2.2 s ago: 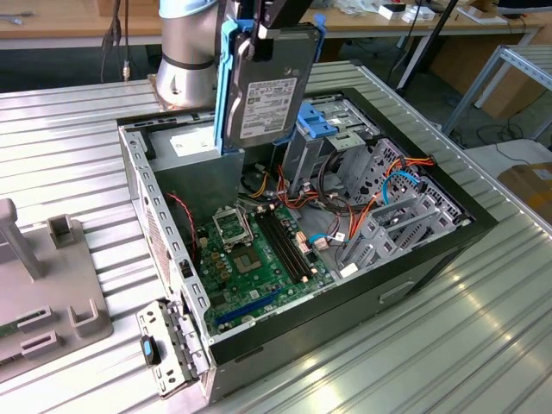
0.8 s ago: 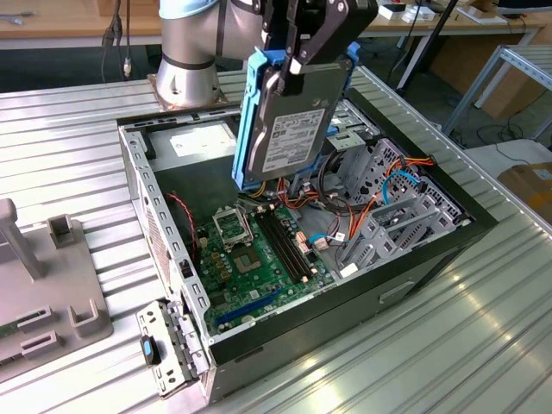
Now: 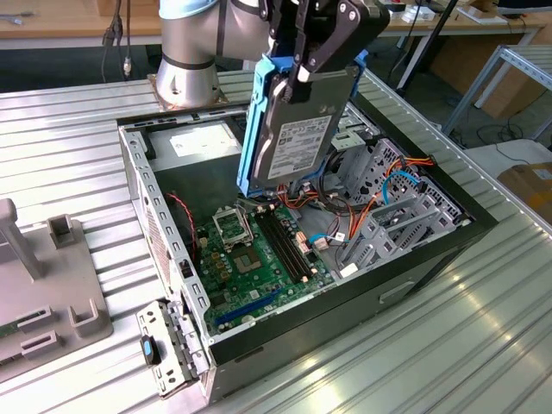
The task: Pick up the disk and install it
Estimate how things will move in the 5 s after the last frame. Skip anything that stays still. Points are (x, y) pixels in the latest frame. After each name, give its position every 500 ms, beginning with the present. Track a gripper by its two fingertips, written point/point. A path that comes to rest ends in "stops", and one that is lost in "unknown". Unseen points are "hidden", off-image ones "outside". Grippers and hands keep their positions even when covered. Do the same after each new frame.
hard disk in blue caddy: (300, 125) (315, 122) (330, 119) (342, 117) (353, 116) (361, 114) (367, 112) (377, 110) (386, 108) (393, 107) (396, 106)
black Robotiq gripper: (298, 100)/(291, 88) (315, 98)/(307, 86) (332, 96)/(323, 84) (347, 94)/(337, 82) (360, 92)/(350, 80) (369, 90)/(359, 79) (375, 89)/(365, 78) (387, 87)/(376, 76) (397, 86)/(386, 75) (405, 85)/(394, 74) (409, 84)/(398, 74)

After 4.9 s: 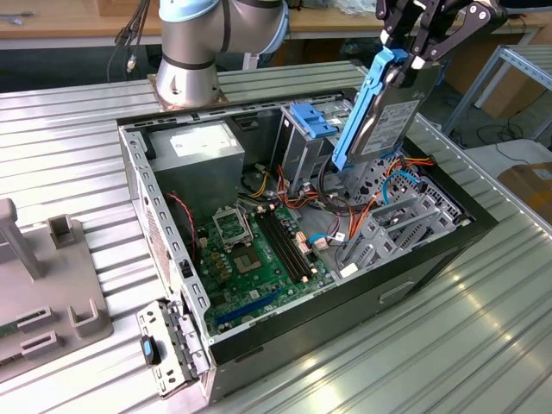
hard disk in blue caddy: (393, 107) (409, 104) (417, 103) (419, 103) (416, 105) (412, 107) (409, 108) (403, 110) (398, 111) stops
black Robotiq gripper: (405, 85)/(394, 74) (423, 82)/(412, 72) (432, 82)/(421, 71) (436, 83)/(424, 72) (432, 84)/(421, 74) (428, 85)/(417, 75) (424, 87)/(413, 76) (418, 88)/(407, 78) (411, 89)/(400, 79) stops

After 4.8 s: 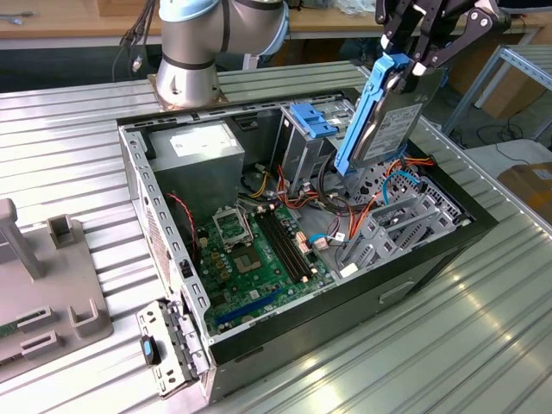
hard disk in blue caddy: (395, 112) (400, 118) (403, 121) (404, 122) (404, 122) (405, 123) (408, 125) (409, 126) stops
black Robotiq gripper: (408, 91)/(397, 80) (414, 97)/(403, 86) (417, 100)/(406, 89) (418, 101)/(407, 90) (418, 101)/(407, 90) (420, 102)/(409, 91) (423, 104)/(411, 93) (424, 105)/(412, 94) stops

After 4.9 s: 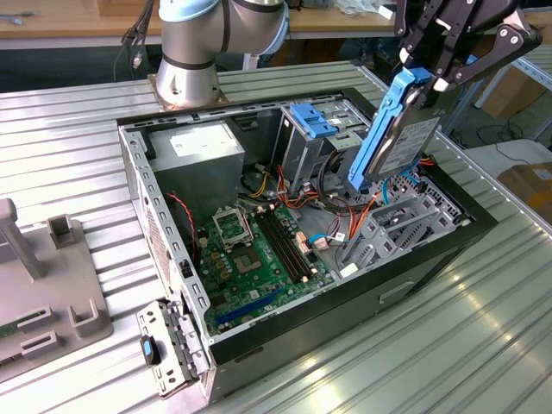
hard disk in blue caddy: (412, 127) (412, 127) (413, 127) (414, 129) (418, 133) (423, 140) (429, 148) (430, 153) (431, 157) (432, 162) (435, 163)
black Robotiq gripper: (428, 106)/(417, 95) (428, 106)/(417, 95) (429, 106)/(417, 95) (430, 108)/(418, 97) (435, 112)/(423, 101) (441, 120)/(429, 108) (448, 129)/(436, 117) (452, 134)/(439, 122) (455, 139)/(442, 126) (458, 144)/(445, 131) (463, 145)/(450, 132)

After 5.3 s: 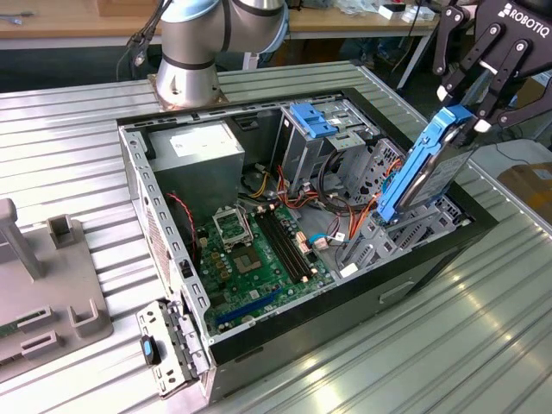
black Robotiq gripper: (466, 144)/(453, 132) (467, 143)/(454, 131) (468, 141)/(455, 129) (468, 140)/(455, 128) (467, 141)/(454, 129) (466, 142)/(453, 130) (464, 144)/(451, 132) (461, 147)/(448, 135) (459, 150)/(446, 138) (456, 152)/(443, 140) (455, 154)/(442, 141)

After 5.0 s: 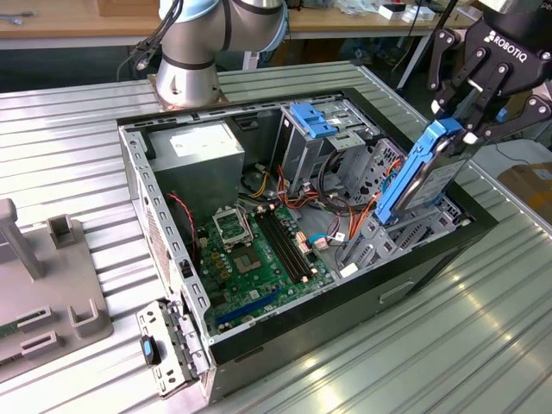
hard disk in blue caddy: (428, 168) (426, 171) (425, 172) (425, 173) (424, 173) (424, 174) (423, 174) (422, 175) (420, 178) (418, 182) (416, 185)
black Robotiq gripper: (455, 154)/(442, 141) (453, 157)/(441, 145) (452, 159)/(439, 147) (451, 160)/(439, 148) (450, 160)/(438, 148) (450, 161)/(437, 149) (449, 161)/(437, 149) (448, 162)/(436, 150) (446, 166)/(434, 154) (442, 171)/(430, 159) (440, 174)/(428, 162)

